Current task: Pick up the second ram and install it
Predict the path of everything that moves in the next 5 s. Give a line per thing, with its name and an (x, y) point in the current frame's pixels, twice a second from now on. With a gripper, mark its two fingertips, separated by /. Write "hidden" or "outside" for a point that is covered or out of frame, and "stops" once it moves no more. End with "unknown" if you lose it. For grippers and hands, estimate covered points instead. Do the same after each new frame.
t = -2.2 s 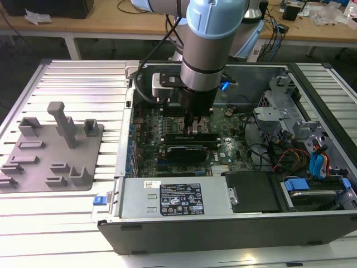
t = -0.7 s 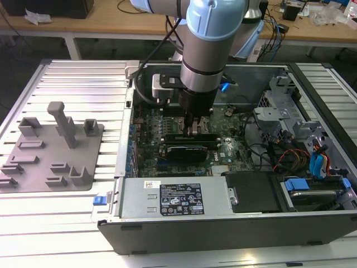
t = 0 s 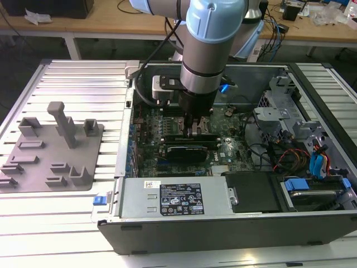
gripper: (184, 143)/(184, 143) (184, 144)/(184, 144) (184, 144)/(184, 144) (184, 145)/(184, 145) (184, 145)/(184, 145) (184, 143)/(184, 147) (184, 140)/(185, 144) (185, 136)/(185, 140) (189, 136)/(189, 140) (191, 136)/(191, 140) (191, 138)/(191, 138)

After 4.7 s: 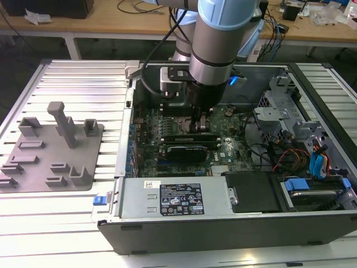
gripper: (191, 138)/(191, 139) (191, 138)/(191, 138) (192, 138)/(192, 138) (192, 138)/(192, 138) (193, 138)/(193, 138) (198, 138)/(198, 138) (204, 138)/(204, 138) (209, 138)/(209, 138) stops

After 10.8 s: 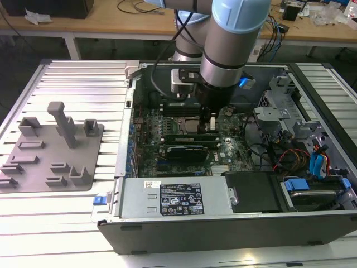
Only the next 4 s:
gripper: (199, 139)/(199, 139) (193, 139)/(193, 139) (182, 139)/(182, 139) (176, 140)/(176, 140) stops

